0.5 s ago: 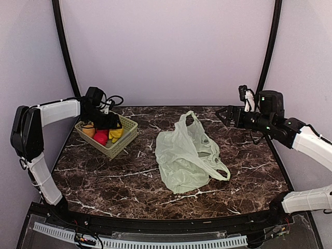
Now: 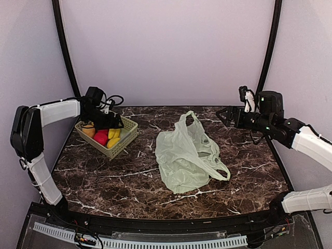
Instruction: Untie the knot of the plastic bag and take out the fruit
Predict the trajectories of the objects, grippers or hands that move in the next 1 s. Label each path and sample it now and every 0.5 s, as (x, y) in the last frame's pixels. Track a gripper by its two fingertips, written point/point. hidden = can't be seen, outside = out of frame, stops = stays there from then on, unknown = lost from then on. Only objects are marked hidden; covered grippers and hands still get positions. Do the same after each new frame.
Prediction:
robot's left gripper: (110, 127)/(123, 126) (87, 121)/(103, 117) (57, 130)/(74, 124)
robot's right gripper: (217, 113)/(232, 116) (226, 117)/(242, 121) (246, 125)/(262, 129)

